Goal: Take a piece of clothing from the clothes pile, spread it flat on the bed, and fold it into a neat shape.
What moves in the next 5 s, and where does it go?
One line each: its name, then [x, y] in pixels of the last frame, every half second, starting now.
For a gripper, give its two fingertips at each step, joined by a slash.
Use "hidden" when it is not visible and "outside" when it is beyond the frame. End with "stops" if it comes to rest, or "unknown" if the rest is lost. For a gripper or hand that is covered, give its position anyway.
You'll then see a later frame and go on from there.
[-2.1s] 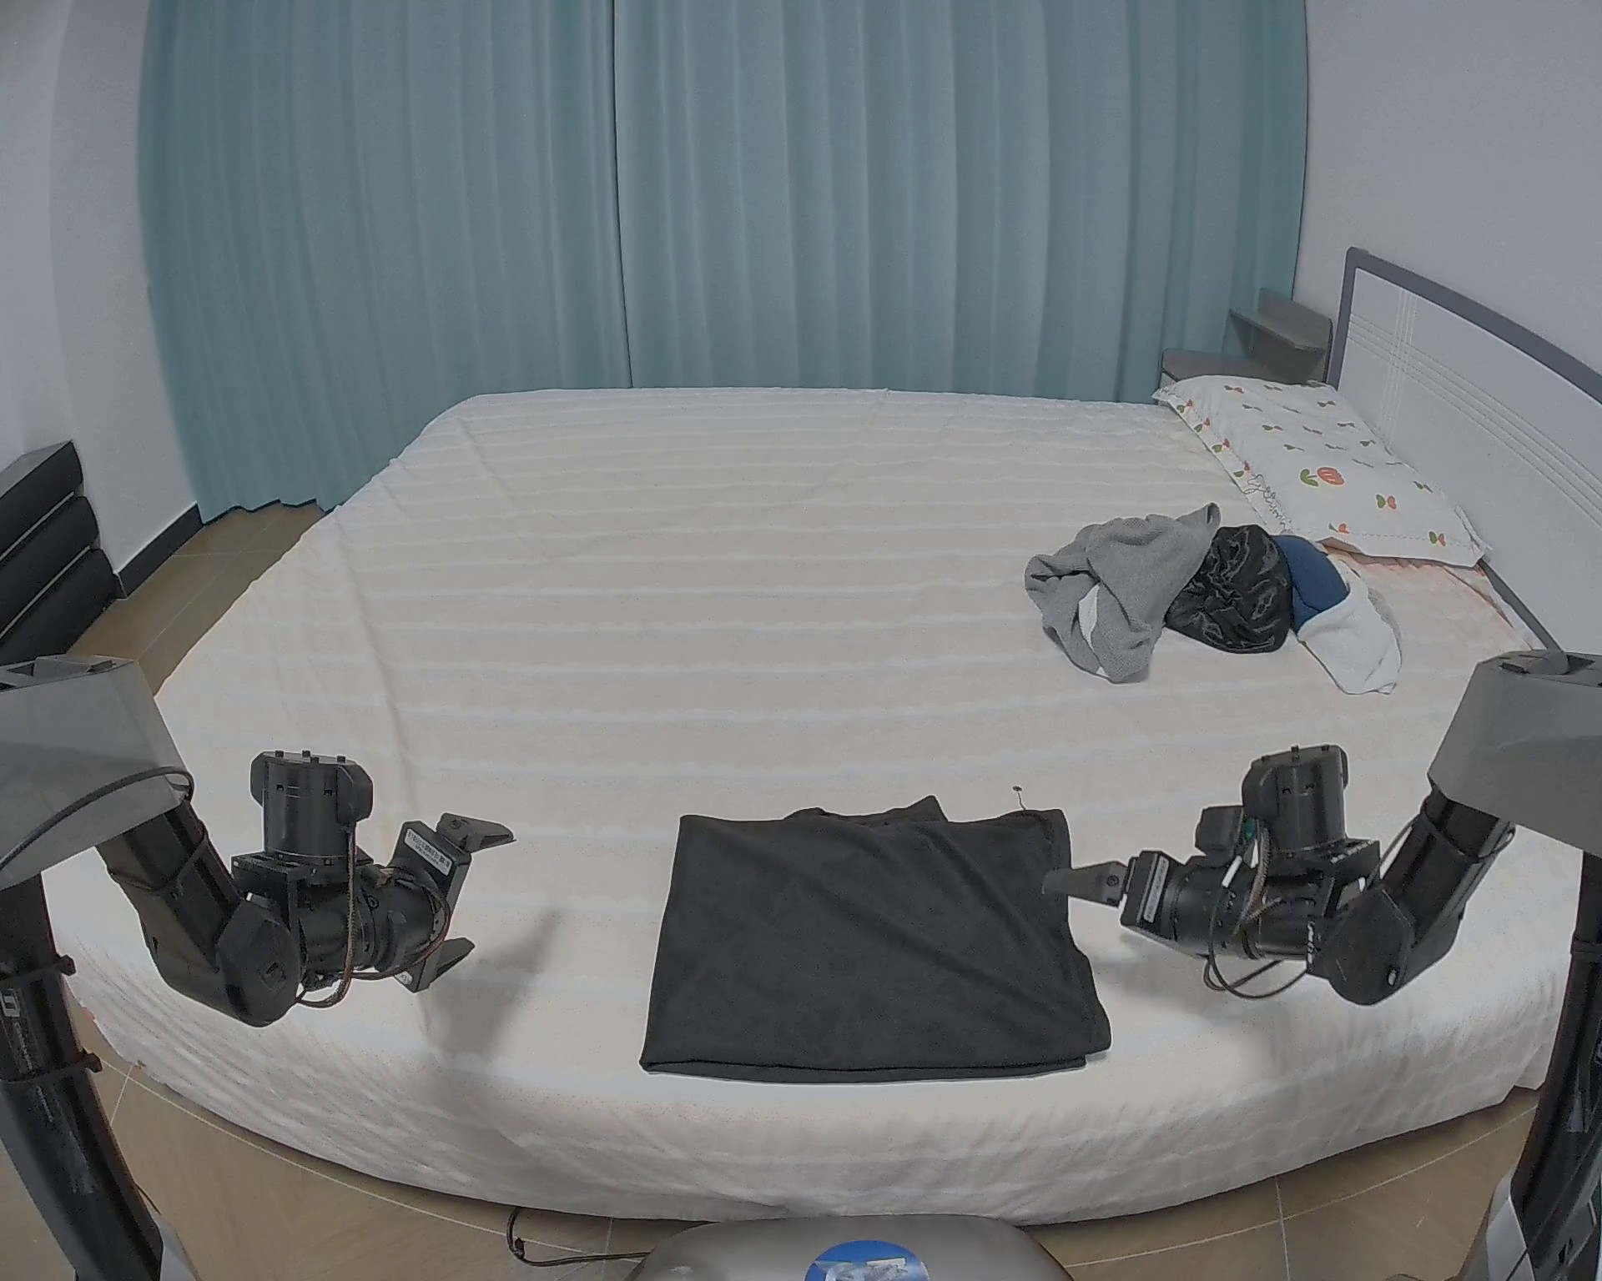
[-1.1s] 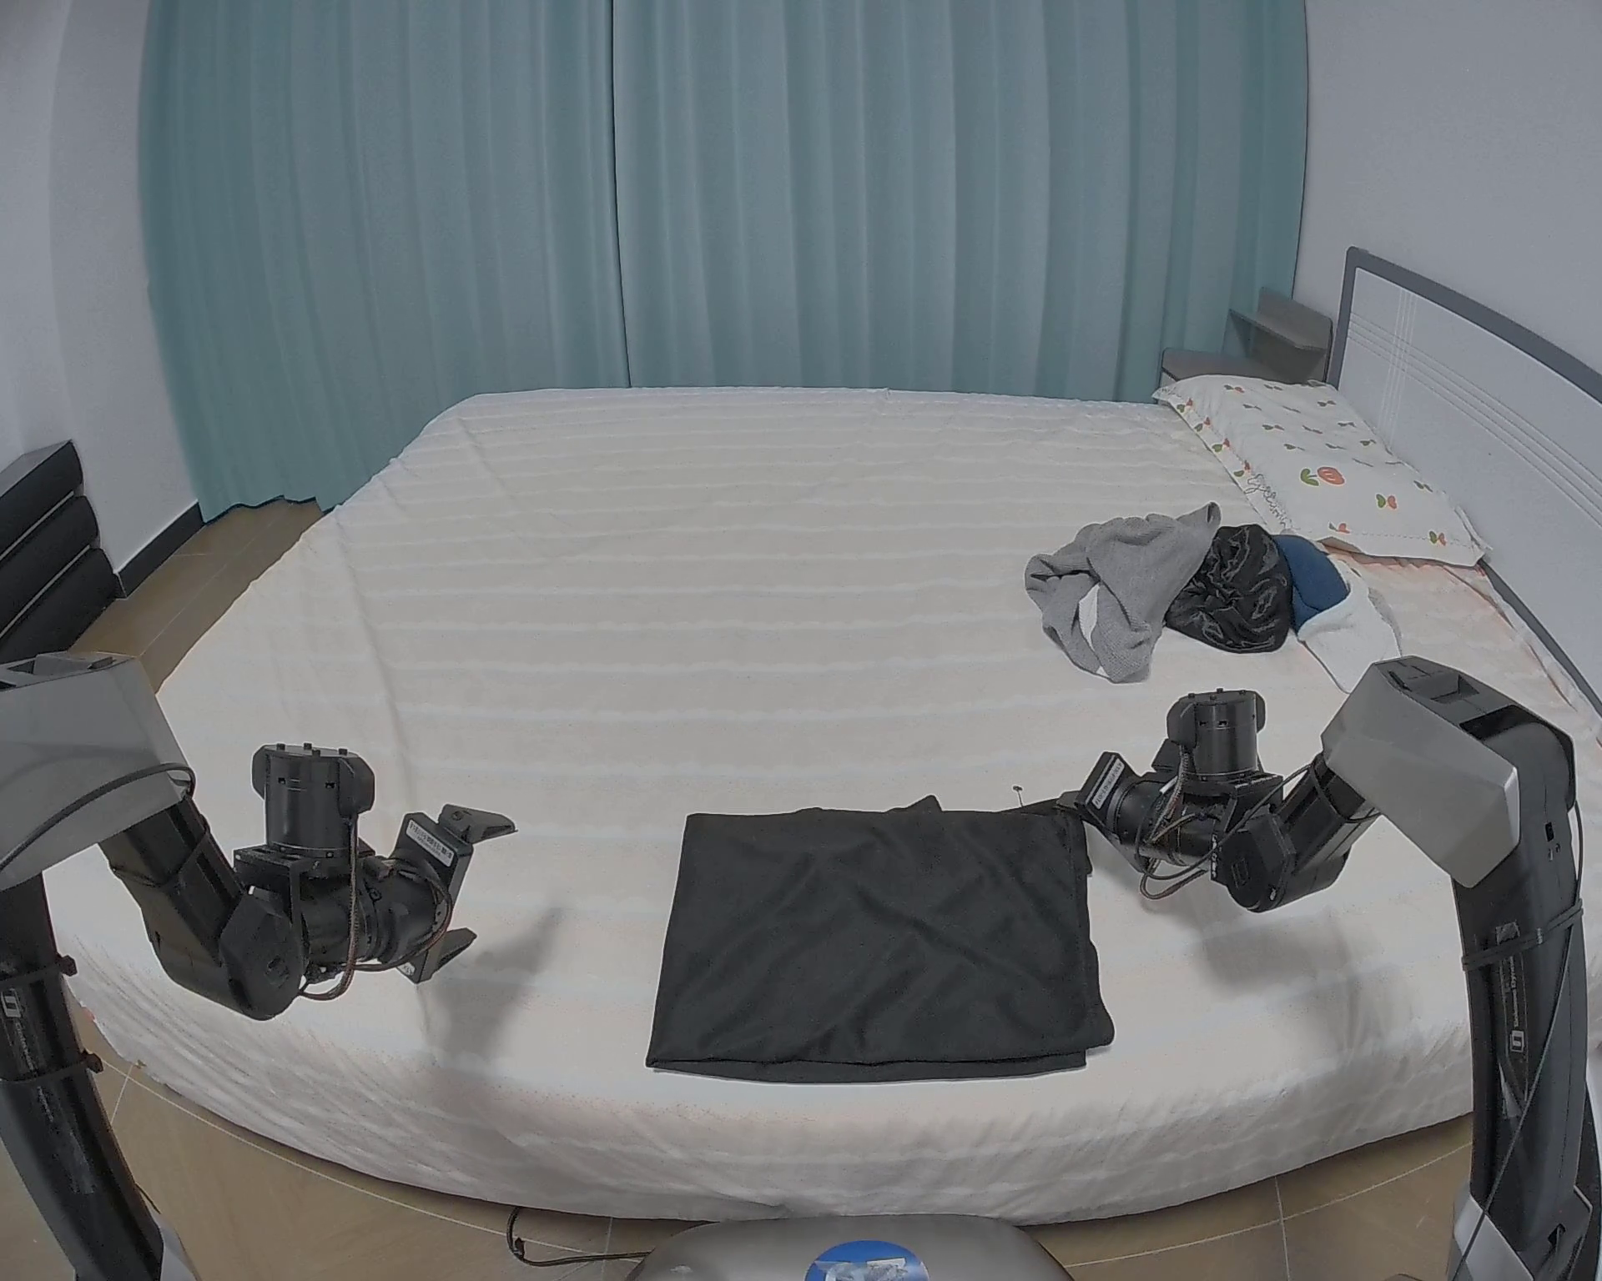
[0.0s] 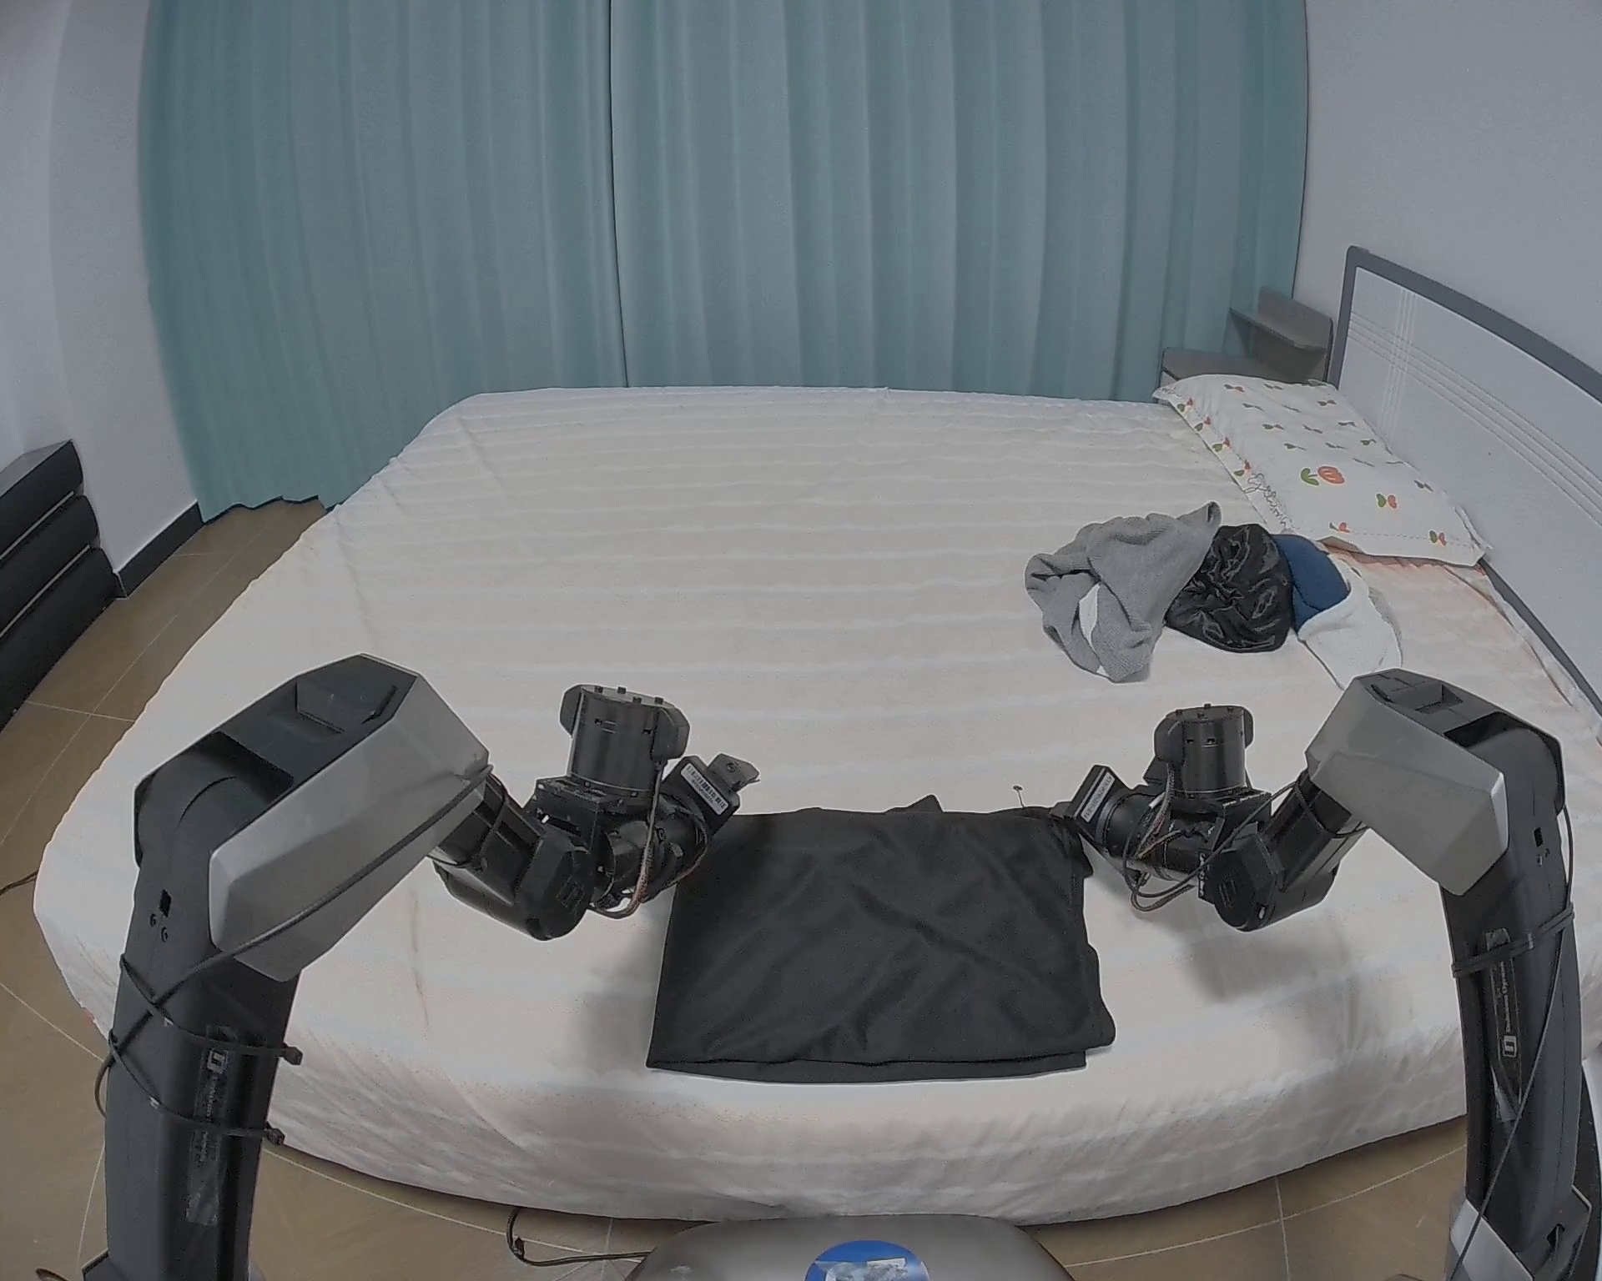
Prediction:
robot's left gripper: [677, 856]/[750, 779] [703, 822]/[708, 818] [690, 822]/[694, 817] [660, 856]/[721, 783] [629, 884]/[692, 798] [610, 922]/[677, 835] [604, 920]/[670, 831] [614, 920]/[681, 833] [627, 916]/[705, 839] [664, 923]/[752, 864] [703, 910]/[714, 903]
robot's right gripper: [1057, 807]/[1061, 810] [1059, 802]/[1062, 806] [1067, 796]/[1071, 800] [1044, 765]/[1098, 820] [1056, 807]/[1119, 869] [1068, 970]/[1127, 1007] [1097, 1025]/[1101, 1027] [1083, 1006]/[1129, 1026] [1096, 917]/[1161, 966] stops

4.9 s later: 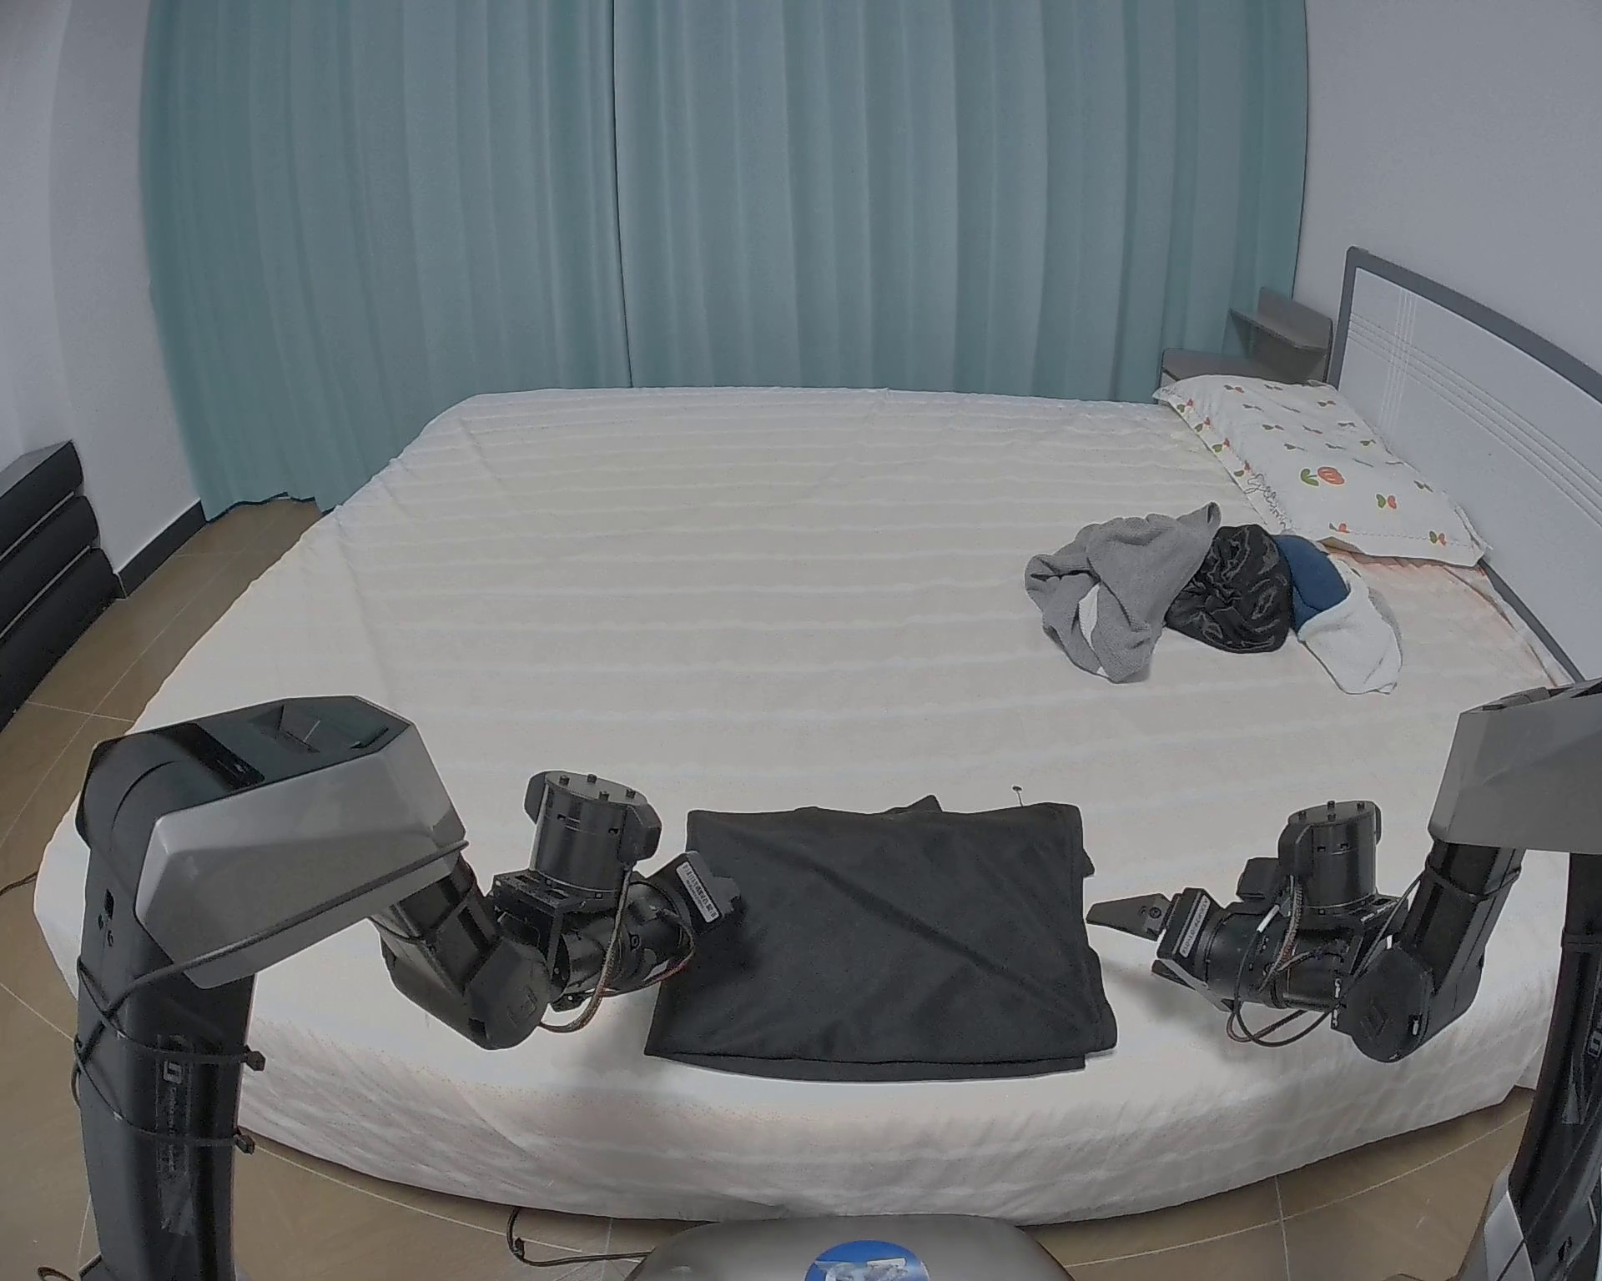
black folded shirt: [879, 941] [879, 941] [876, 941] [876, 941] [874, 941] [858, 945] [848, 949] [846, 953] stops
robot's left gripper: [694, 916]/[730, 892] [691, 914]/[696, 911] [682, 920]/[687, 916] [680, 907]/[685, 903] [665, 904]/[669, 900] [642, 902]/[647, 898] [633, 899]/[638, 895] [633, 905]/[638, 901] [640, 920]/[645, 915] [621, 941]/[666, 901] [578, 924]/[655, 841]

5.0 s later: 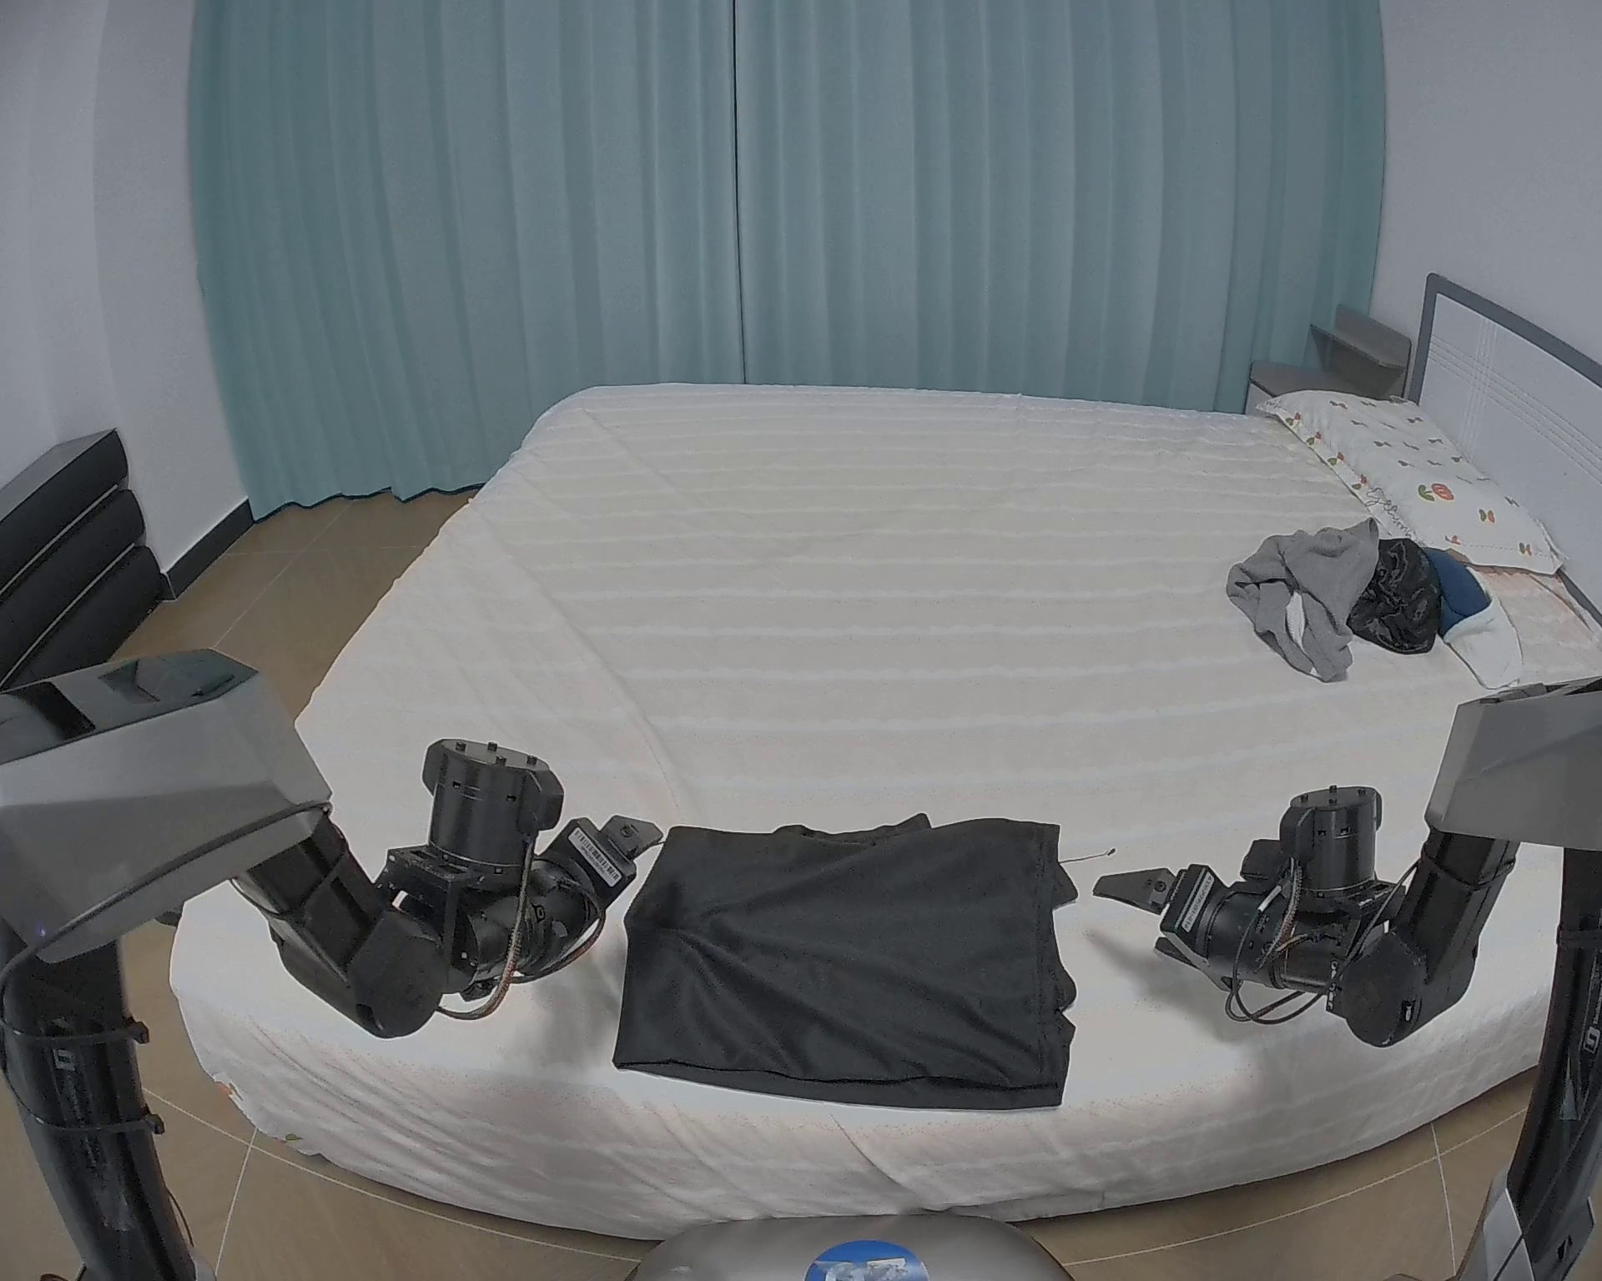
robot's left gripper: [578, 924]/[655, 841] [475, 847]/[556, 751] [217, 736]/[316, 644] [16, 771]/[99, 699] outside/[6, 801] outside outside outside/[98, 1060] [38, 1043]/[147, 1091] [48, 1048]/[157, 1100] [61, 1062]/[171, 1113]
robot's right gripper: [1100, 883]/[1159, 939] [1148, 803]/[1218, 849] [1310, 731]/[1383, 749] [1411, 839]/[1483, 816] [1484, 992]/[1557, 949] [1575, 999]/outside [1554, 1039]/outside [1506, 1078]/[1595, 1000] [1499, 1083]/[1584, 1023] stops

